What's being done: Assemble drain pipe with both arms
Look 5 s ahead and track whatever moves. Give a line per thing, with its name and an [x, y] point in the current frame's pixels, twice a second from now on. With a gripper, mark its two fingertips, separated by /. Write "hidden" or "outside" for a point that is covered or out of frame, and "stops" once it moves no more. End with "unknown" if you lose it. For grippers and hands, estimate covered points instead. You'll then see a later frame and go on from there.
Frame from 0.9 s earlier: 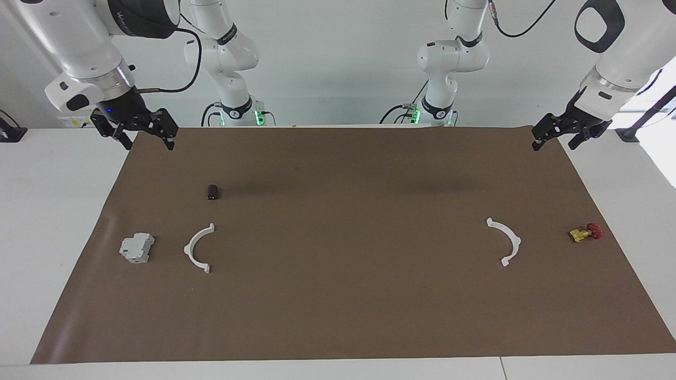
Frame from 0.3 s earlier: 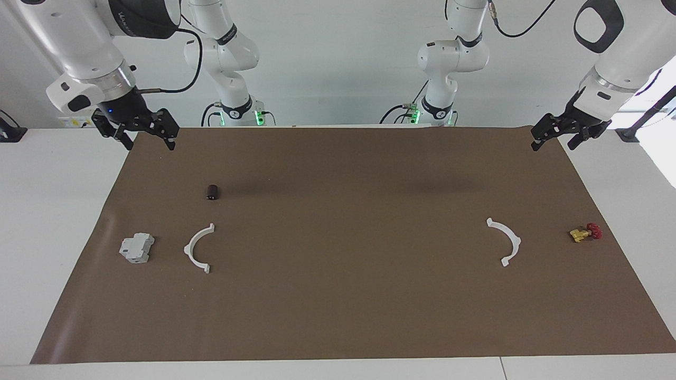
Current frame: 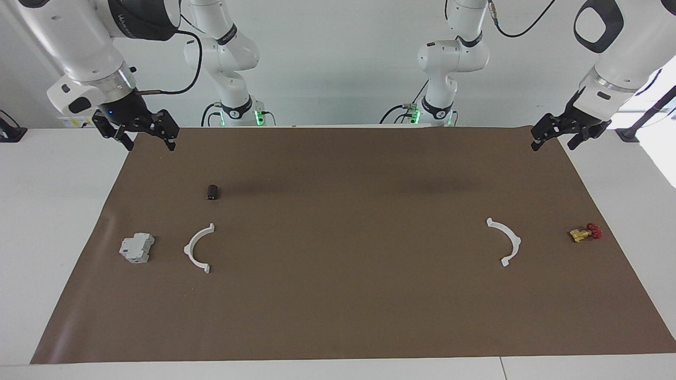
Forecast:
white half-ring pipe clamp: [199, 247] [199, 247] [199, 247] [199, 247] [200, 248] [202, 248] [316, 226] [342, 229] [347, 230] stops
white half-ring pipe clamp: [506, 241] [506, 241] [506, 241] [506, 241] [506, 241] [506, 241] [508, 237] [506, 226] [460, 224] [418, 229] [392, 235]
robot's left gripper: [537, 148]/[571, 146] [534, 162]/[567, 161] [524, 199]/[555, 197] [512, 233]/[539, 231] [511, 244]/[528, 243] [516, 245]/[522, 245] [519, 238]/[526, 237] [510, 227]/[516, 226] [458, 226]/[465, 226] [417, 235]/[424, 235] [390, 239]/[397, 238]
robot's right gripper: [132, 149]/[171, 149] [145, 208]/[183, 205] [169, 253]/[200, 248] [178, 252]/[200, 248] [183, 253]/[197, 251] [201, 251]/[208, 250] [317, 227]/[323, 226] [331, 235]/[337, 234] [335, 238]/[345, 236] [292, 225]/[325, 223] [183, 171]/[222, 172]

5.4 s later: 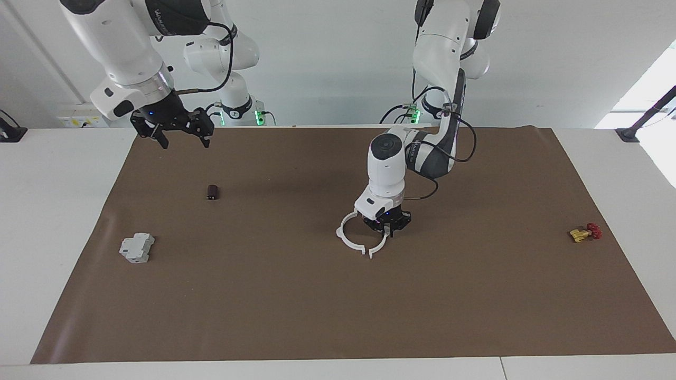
robot's left gripper: [384, 236]/[391, 236] [380, 234]/[387, 234] [380, 234]/[387, 234] [378, 233]/[385, 233] [376, 233]/[386, 233] [373, 233]/[401, 232] [435, 223]/[466, 217] [488, 205]/[519, 202] [519, 181]/[551, 178] [530, 160]/[563, 156] [545, 153]/[577, 149]
robot's right gripper: [166, 145]/[205, 145] [164, 147]/[201, 147] [160, 150]/[197, 151] [159, 152]/[196, 153] [144, 152]/[181, 153] [143, 152]/[180, 153] stops

